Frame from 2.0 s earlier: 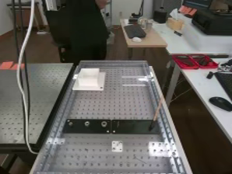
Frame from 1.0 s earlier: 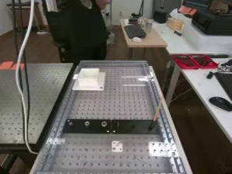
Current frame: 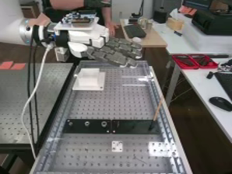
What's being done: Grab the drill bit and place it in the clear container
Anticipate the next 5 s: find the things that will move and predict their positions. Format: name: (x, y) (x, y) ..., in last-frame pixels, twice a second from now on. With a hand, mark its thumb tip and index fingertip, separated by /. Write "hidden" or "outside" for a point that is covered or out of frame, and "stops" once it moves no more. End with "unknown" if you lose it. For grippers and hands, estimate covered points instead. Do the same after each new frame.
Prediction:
white and grey robot hand: (111, 54)/(141, 47) (115, 68)/(143, 63) (119, 82)/(146, 78) (124, 96)/(145, 96) (128, 108)/(144, 107) (131, 114)/(141, 112) (133, 117)/(139, 116) (134, 119)/(140, 118) (135, 120)/(140, 120) (135, 120)/(138, 121) (134, 121)/(137, 121)
human hand, black glove on the left: outside outside outside (112, 24)/(117, 28) (112, 27)/(116, 30) (113, 30)/(117, 32) (114, 32)/(118, 34) (115, 32)/(118, 35) (116, 33)/(120, 35) stops
human hand, bare on the right: (118, 27)/(114, 35) (118, 31)/(114, 39) (118, 35)/(114, 43) (118, 37)/(114, 45) (116, 36)/(113, 44) (114, 37)/(112, 44) (113, 37)/(112, 44) (113, 38)/(111, 44) (113, 39)/(110, 44) stops

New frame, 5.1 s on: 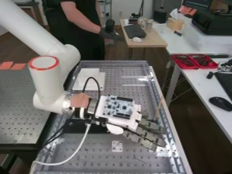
thin dark drill bit: hidden hidden hidden hidden hidden hidden (133, 72) (133, 60) (134, 57) (135, 63) hidden
white and grey robot hand: (134, 121)/(137, 121) (134, 121)/(137, 121) (134, 120)/(137, 121) (135, 120)/(137, 120) (135, 113)/(138, 114) (135, 101)/(138, 102) (132, 66)/(135, 67) (131, 54)/(135, 54) (132, 51)/(136, 51) (133, 62)/(137, 62) (132, 71)/(135, 71)
human hand, black glove on the left: (116, 34)/(119, 36) (116, 34)/(119, 36) (116, 34)/(119, 36) (117, 34)/(120, 35) (117, 29)/(121, 31) (117, 21)/(121, 21) (116, 8)/(120, 8) (117, 9)/(121, 9) (118, 12)/(122, 12) (119, 19)/(123, 20) (119, 23)/(123, 24)
human hand, bare on the right: (111, 39)/(108, 44) (111, 39)/(108, 44) (111, 39)/(108, 44) (111, 39)/(108, 44) (112, 37)/(108, 44) (114, 35)/(109, 44) outside outside outside (113, 33)/(109, 41) (113, 34)/(109, 43)

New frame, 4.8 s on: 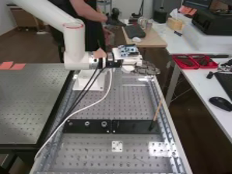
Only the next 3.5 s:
white and grey robot hand: (133, 69)/(136, 69) (130, 74)/(134, 74) (130, 73)/(141, 71) (126, 63)/(149, 56) (120, 43)/(141, 28) (118, 41)/(140, 28) (117, 41)/(143, 29) (117, 40)/(145, 30)
human hand, black glove on the left: (119, 23)/(123, 24) (119, 24)/(123, 25) (118, 21)/(123, 22) (115, 12)/(122, 12) (112, 6)/(119, 7) (112, 5)/(119, 6) stops
human hand, bare on the right: (113, 34)/(109, 44) (113, 34)/(109, 42) (115, 34)/(113, 40) (131, 29)/(128, 38) (126, 15)/(128, 20) outside outside (133, 24)/(137, 24)

